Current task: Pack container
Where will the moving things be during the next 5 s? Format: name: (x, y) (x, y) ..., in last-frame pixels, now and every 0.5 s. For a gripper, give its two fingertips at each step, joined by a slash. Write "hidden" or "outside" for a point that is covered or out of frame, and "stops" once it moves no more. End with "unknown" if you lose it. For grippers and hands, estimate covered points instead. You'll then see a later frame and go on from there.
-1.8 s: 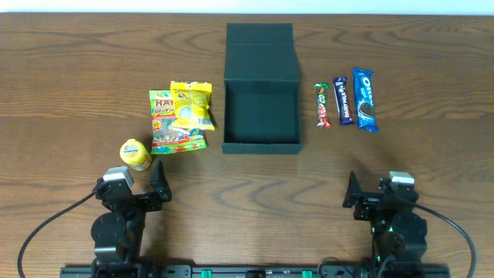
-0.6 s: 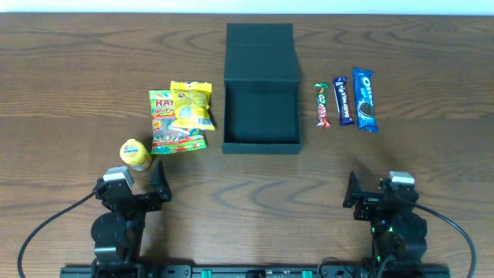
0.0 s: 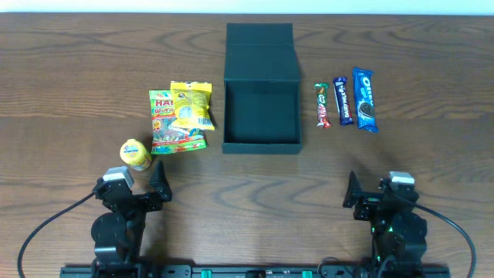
green Haribo gummy bag: (177, 121) (177, 121) (177, 121) (177, 121) (177, 121) (177, 121) (177, 121) (182, 120) (174, 108) (174, 98) (210, 104)
yellow snack bag: (192, 105) (192, 105) (192, 105) (192, 105) (192, 105) (192, 105) (192, 105) (197, 103) (202, 99) (205, 95) hidden
robot's left gripper: (121, 170)/(158, 165) (124, 160)/(163, 159) (131, 105)/(168, 102) (147, 111)/(181, 109) (150, 115)/(183, 113) (132, 119)/(166, 113) (143, 119)/(173, 115) (159, 122)/(170, 119) (165, 113)/(166, 113) (156, 86)/(156, 86) (211, 87)/(212, 87)
robot's right gripper: (353, 173)/(394, 177) (353, 173)/(394, 177) (353, 173)/(394, 177) (353, 173)/(394, 177) (341, 173)/(376, 176) (328, 177)/(352, 181) (327, 177)/(351, 181) (327, 177)/(351, 181) (327, 177)/(351, 181) (328, 175)/(352, 178) (328, 174)/(352, 177)

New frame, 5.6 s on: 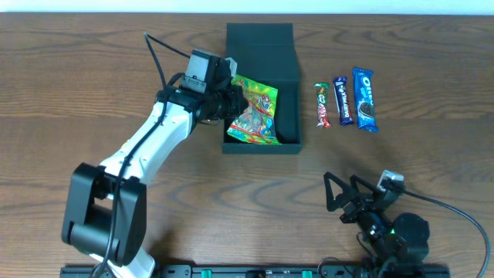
blue Oreo pack: (364, 100) (364, 100) (364, 100) (364, 100) (364, 100) (366, 100) (366, 100) (361, 87) (317, 79) (286, 110) (284, 116)
robot's left gripper: (248, 103)/(249, 103) (239, 98)/(258, 96) (221, 85)/(246, 89) (213, 82)/(242, 87) (211, 81)/(243, 88) (211, 81)/(243, 88) (211, 81)/(243, 88) (210, 82)/(243, 88) (205, 81)/(238, 87) stops
robot's right gripper: (327, 175)/(351, 177) (327, 176)/(350, 177) (348, 138)/(386, 144) (361, 86)/(396, 94) (358, 95)/(386, 101) (357, 105)/(381, 108) (356, 107)/(371, 108) (361, 97)/(373, 99) (303, 84)/(316, 86) (274, 114)/(287, 116) (273, 109)/(299, 113)

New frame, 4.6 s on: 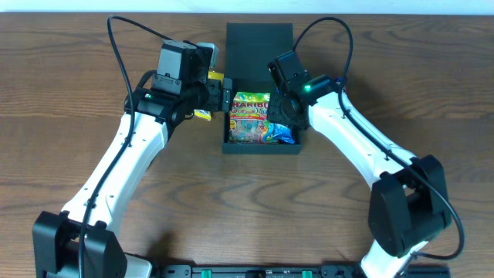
yellow snack bag: (200, 93) (200, 93) (200, 93) (200, 93) (200, 93) (200, 93) (200, 94) (198, 91) (191, 83) (204, 107) (204, 109)
robot's left gripper: (204, 83)/(237, 88) (203, 84)/(236, 90) (121, 138)/(161, 133) (104, 192)/(142, 175) (107, 163)/(143, 147) (148, 105)/(183, 102) (181, 83)/(212, 86) (188, 98)/(207, 100) (182, 81)/(197, 82) (226, 82)/(240, 84) (185, 84)/(206, 83)
robot's right gripper: (276, 114)/(289, 116) (274, 110)/(301, 113) (293, 87)/(325, 89) (305, 94)/(338, 96) (312, 87)/(346, 89) (323, 77)/(359, 81) (339, 74)/(375, 81) (338, 73)/(376, 80) (348, 70)/(385, 79) (363, 66)/(401, 78) (365, 65)/(405, 78)

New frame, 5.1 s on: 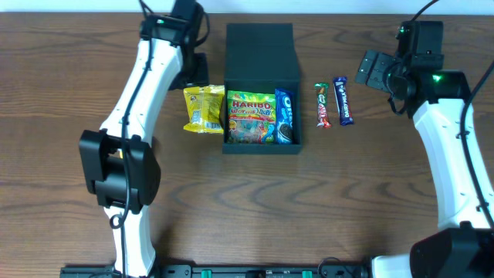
yellow snack bag: (204, 109) (204, 110) (204, 111) (197, 100) (239, 80) (250, 95) (251, 109) (250, 115) (247, 116) stops
robot's left gripper: (180, 84)/(201, 82) (184, 111)/(206, 109) (196, 120)/(210, 120) (193, 110)/(197, 110) (232, 85)/(235, 86) (249, 110)/(254, 110) (248, 108)/(257, 108) (248, 114)/(255, 115) (241, 127)/(248, 128) (241, 112)/(251, 113) (247, 105)/(248, 106)
robot's right gripper: (365, 65)/(405, 78) (364, 65)/(403, 78) (362, 65)/(402, 78) (365, 64)/(404, 78) (380, 65)/(419, 81) (388, 65)/(426, 83) (387, 65)/(425, 83) (386, 67)/(423, 85) (385, 70)/(423, 87) stops

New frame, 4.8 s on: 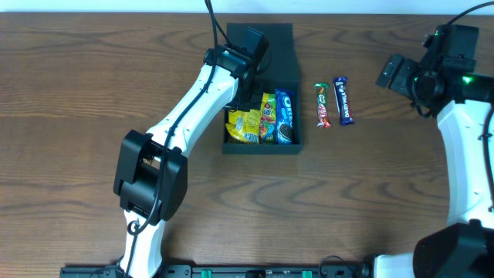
yellow Mentos bottle: hidden (136, 154) (136, 154) (136, 154) hidden (136, 154) hidden hidden hidden (215, 56) hidden
robot's left gripper: (247, 104)/(248, 105) (246, 113)/(247, 113) (230, 91)/(231, 91) (146, 114)/(147, 113) (122, 182)/(155, 161) (125, 188)/(153, 163) (126, 171)/(157, 152) (133, 156)/(149, 149) (138, 102)/(157, 97) (203, 73)/(224, 76) (260, 95)/(278, 102)
robot's right gripper: (385, 72)/(422, 89) (385, 71)/(422, 89) (385, 71)/(422, 89) (385, 67)/(423, 85) (387, 62)/(424, 80) (387, 61)/(425, 78) (387, 60)/(425, 77) (387, 61)/(425, 78) (387, 61)/(425, 78) (406, 69)/(443, 90) (419, 74)/(455, 96)

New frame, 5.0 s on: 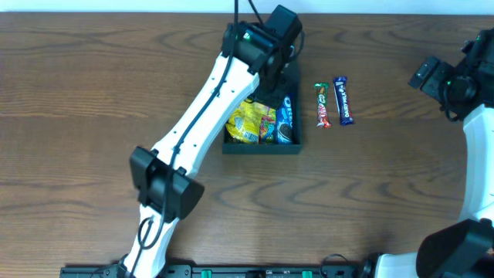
red and green KitKat bar: (322, 105) (322, 105) (322, 105) (322, 105) (322, 105) (322, 103) (325, 95) (327, 87) (311, 100) (292, 118) (292, 118)
robot's left gripper: (260, 95)/(278, 102) (264, 118)/(280, 124) (254, 106)/(289, 115) (185, 57)/(221, 52) (165, 54)/(200, 48) stops
robot's right gripper: (419, 74)/(455, 96) (417, 78)/(453, 100) (415, 81)/(452, 103) (363, 80)/(363, 80) (322, 86)/(338, 88) (310, 96)/(329, 98) (316, 104)/(328, 105) (322, 94)/(328, 94) (293, 93)/(298, 93) (276, 107)/(296, 108) (339, 77)/(363, 80)

